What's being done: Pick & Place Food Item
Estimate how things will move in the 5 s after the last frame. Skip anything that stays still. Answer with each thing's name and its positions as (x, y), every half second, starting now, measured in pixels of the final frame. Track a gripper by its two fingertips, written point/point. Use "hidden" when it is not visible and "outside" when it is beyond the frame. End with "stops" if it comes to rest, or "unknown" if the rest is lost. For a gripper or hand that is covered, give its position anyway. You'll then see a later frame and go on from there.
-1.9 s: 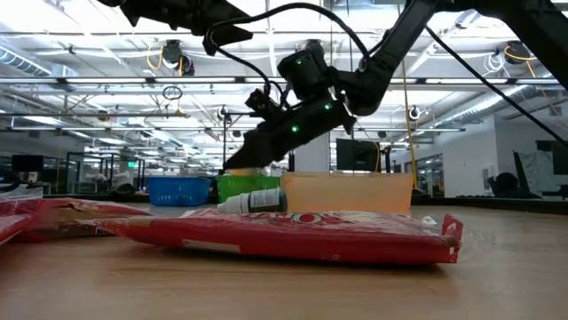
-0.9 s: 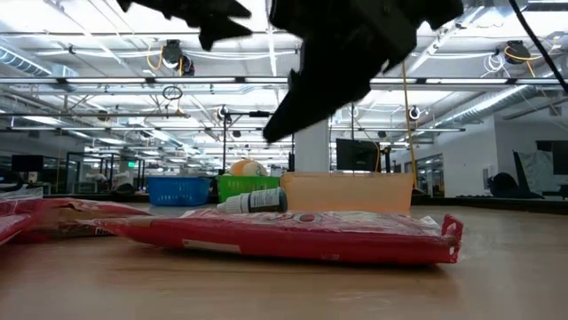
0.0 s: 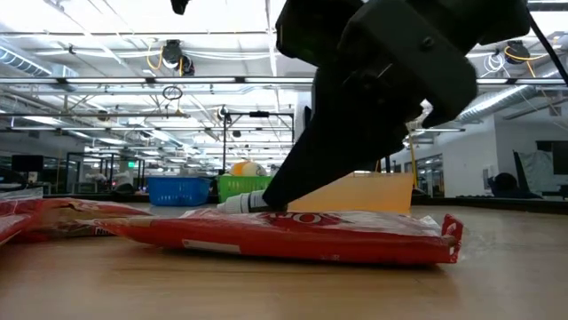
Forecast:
small dark bottle with white cap: (253, 203) (248, 174) (243, 145) (255, 100) (280, 44) (277, 36) (280, 37) (308, 210) (314, 210) (307, 209) (300, 209)
robot's left gripper: outside outside outside (244, 12)/outside (271, 58)/(278, 28) (282, 46)/(286, 22) (284, 27)/(284, 25) (281, 11)/(281, 10) (280, 24)/(281, 20) (281, 31)/(281, 28) (279, 33)/(279, 33)
robot's right gripper: (278, 192)/(281, 190) (278, 193)/(280, 192) (277, 177)/(277, 176) (283, 96)/(283, 96) (294, 47)/(296, 46) (292, 36)/(293, 35) (293, 37)/(296, 35) (305, 56)/(310, 53) (320, 162)/(331, 165) (304, 201)/(316, 203) (306, 206)/(311, 203)

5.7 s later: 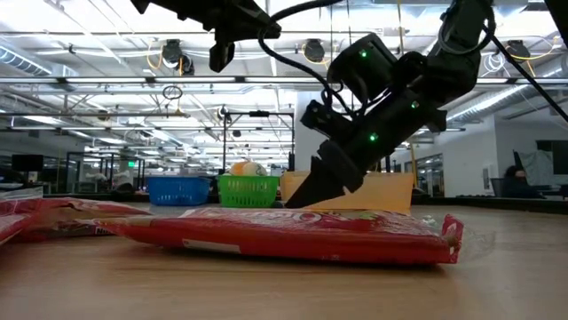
small dark bottle with white cap: (289, 210) (289, 210) (289, 210) (289, 210) (289, 209) (292, 143) (301, 61) (302, 48) (301, 46) (232, 48) (193, 127)
robot's left gripper: (278, 34)/(279, 30) (278, 34)/(279, 30) (278, 34)/(279, 30) (278, 36)/(279, 32) (279, 36)/(279, 32) (278, 32)/(280, 27) (295, 71)/(307, 43) (311, 59)/(318, 36) (312, 53)/(316, 42) (258, 47)/(261, 41) (195, 141)/(201, 140)
robot's right gripper: (295, 203)/(298, 200) (296, 209)/(293, 195) (295, 206)/(288, 197) (301, 211)/(293, 204) (296, 207)/(295, 205) (302, 132)/(302, 130) (308, 52)/(309, 50) (308, 53)/(309, 51) (309, 53)/(310, 51) (324, 75)/(329, 73) (326, 72)/(331, 72)

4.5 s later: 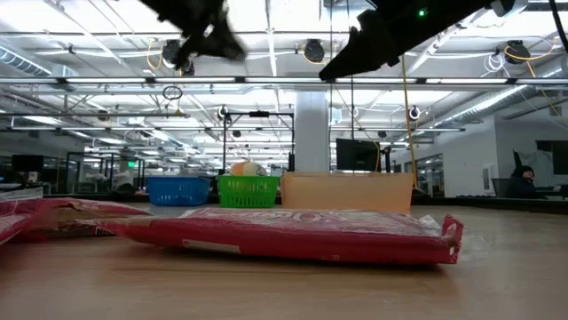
small dark bottle with white cap: (227, 48) (190, 133) hidden hidden hidden hidden hidden hidden hidden hidden hidden
flat red snack packet: (288, 236) (288, 236) (288, 236) (288, 236) (288, 236) (288, 236) (281, 227) (268, 210) (267, 189) (289, 160) (311, 130)
robot's left gripper: (250, 56)/(254, 50) (194, 145)/(199, 144) (182, 166)/(192, 162) (203, 124)/(211, 116) (155, 1)/outside (147, 13)/outside stops
robot's right gripper: (325, 75)/(330, 74) (327, 73)/(331, 72) (326, 73)/(330, 72) (326, 70)/(331, 70) (339, 28)/(334, 40) (485, 212)/(416, 190) (430, 254)/(382, 220) (394, 243)/(385, 237) (344, 110)/(344, 109) (333, 19)/(333, 19) (333, 71)/(333, 71)

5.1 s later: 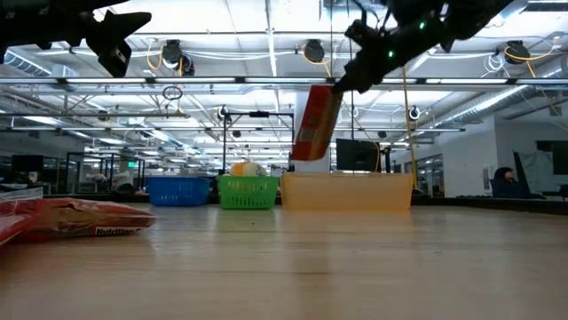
flat red snack packet: (317, 123) (324, 147) (330, 171) hidden hidden hidden hidden hidden hidden hidden hidden
robot's left gripper: (147, 13)/outside (147, 13)/outside (147, 13)/outside (147, 13)/outside (147, 13)/outside (147, 13)/outside (147, 13)/outside (150, 11)/outside (156, 18)/outside (106, 57)/(96, 27) (25, 184)/(25, 184)
robot's right gripper: (335, 84)/(335, 84) (328, 133)/(328, 133) (352, 150)/(352, 150) (350, 142)/(350, 142) (353, 149)/(353, 145) (340, 139)/(345, 134) (313, 61)/(308, 72) outside (380, 10)/(367, 25) (380, 15)/(367, 29) (381, 19)/(368, 32)

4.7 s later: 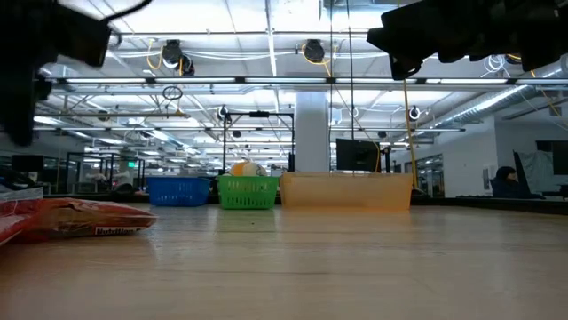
red snack bag with nutrition label: (78, 219) (78, 219) (80, 219) (124, 205) (203, 180) (241, 201) (244, 208) (250, 201) (264, 176) (297, 102) (328, 92)
robot's left gripper: (28, 138)/(24, 126) (47, 191)/(48, 192) (72, 211)/(70, 215) (108, 205)/(108, 206) (199, 114)/(199, 114) (247, 49)/(247, 49) (249, 54)/(249, 54) (253, 50)/(254, 50) (275, 22)/(276, 20) outside outside
robot's right gripper: (380, 17)/(368, 31) (381, 19)/(368, 32) (381, 20)/(368, 33) (381, 21)/(368, 34) (372, 30)/(363, 43) (350, 80)/(345, 101) (282, 180)/(277, 170) (277, 230)/(274, 220) (279, 158)/(279, 158) (320, 61)/(320, 61) (344, 57)/(344, 57)

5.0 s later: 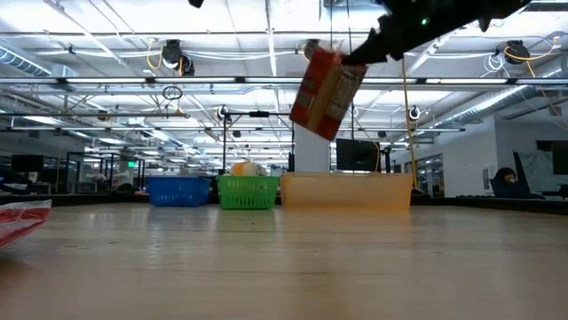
red snack bag with nutrition label: (328, 92) (363, 160) (351, 172) (343, 172) (321, 196) stops
robot's left gripper: outside (205, 5)/(204, 3) (200, 18)/(200, 15) (200, 18)/(200, 16) (200, 19)/(200, 16) (200, 18)/(200, 16) (200, 18)/(200, 15) outside (23, 106)/outside (31, 222)/outside outside
robot's right gripper: (344, 57)/(344, 57) (366, 121)/(366, 121) (350, 142)/(350, 142) (338, 138)/(340, 138) (308, 104)/(313, 111) (313, 40)/(305, 55) (314, 2)/(301, 18) outside outside/(357, 13) (372, 1)/(359, 15) (379, 20)/(365, 33)

